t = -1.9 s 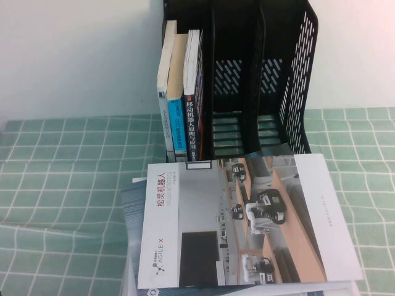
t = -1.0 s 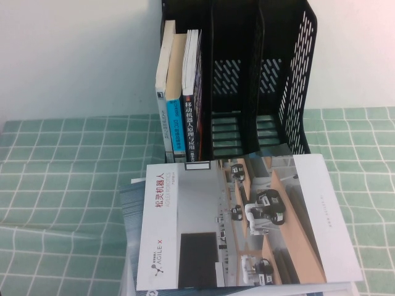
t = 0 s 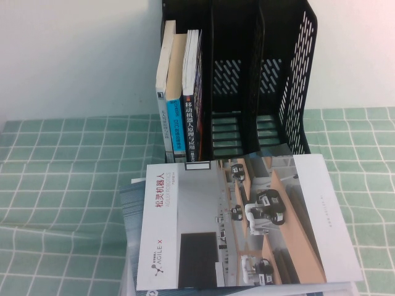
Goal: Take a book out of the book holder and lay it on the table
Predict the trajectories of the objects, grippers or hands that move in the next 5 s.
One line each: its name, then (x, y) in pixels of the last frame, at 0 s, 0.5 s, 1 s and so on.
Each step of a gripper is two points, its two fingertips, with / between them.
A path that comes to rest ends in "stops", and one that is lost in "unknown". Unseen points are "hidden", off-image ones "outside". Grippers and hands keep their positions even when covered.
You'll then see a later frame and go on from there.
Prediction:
dark robotics textbook: (194, 97) (194, 97) (194, 97) (194, 97) (194, 97) (194, 97) (194, 97) (194, 97) (197, 97) (206, 97) (209, 97)
robot's left gripper: outside outside outside outside (82, 130)/(82, 130) (199, 114)/(199, 114) (185, 110)/(185, 110) (182, 108)/(182, 108) (181, 114)/(181, 114) (182, 108)/(182, 108) (191, 116)/(191, 116)
robot's right gripper: outside outside outside outside outside (362, 120)/(362, 120) (246, 129)/(249, 126) (191, 124)/(208, 110) (184, 117)/(202, 102) (196, 131)/(212, 118) (199, 131)/(213, 120)

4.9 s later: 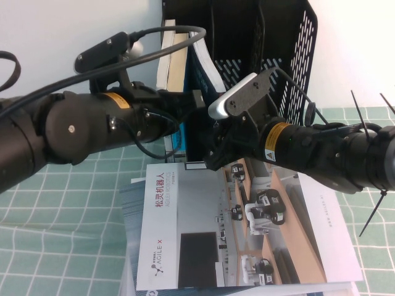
dark robotics textbook: (209, 97) (209, 97) (211, 96) (223, 57) (227, 106) (230, 156) (232, 202) (234, 233) (237, 217) (236, 226) (235, 232)
white AgileX brochure: (243, 221) (243, 221) (243, 221) (243, 221) (244, 220) (245, 220) (247, 217) (249, 215) stops
robot's left gripper: (188, 113)/(188, 113) (198, 117)/(198, 117) (197, 112)/(197, 112) (177, 52)/(177, 52) (148, 21)/(148, 21) (115, 30)/(115, 30) (86, 35)/(86, 35) (89, 41)/(89, 41) (97, 60)/(97, 60) (79, 94)/(79, 94) (34, 155)/(34, 155)
robot's right gripper: (199, 131)/(213, 120) (199, 132)/(213, 121) (203, 128)/(209, 124) (224, 57)/(232, 52) outside (268, 79)/(275, 66) (223, 261)/(222, 249) (210, 276)/(207, 266) (208, 265)/(212, 233) (159, 295)/(166, 256) outside

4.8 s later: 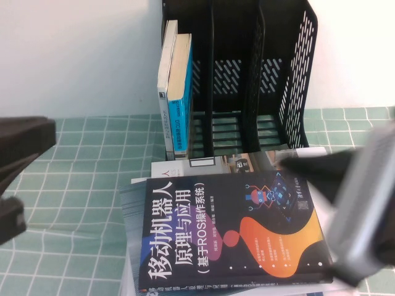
robot's left gripper: (53, 129)/(53, 129) (45, 238)/(45, 238) (68, 282)/(68, 282) (69, 283)/(69, 283) (12, 288)/(12, 288) outside outside stops
robot's right gripper: (286, 157)/(287, 156) outside outside outside outside outside outside outside outside outside outside

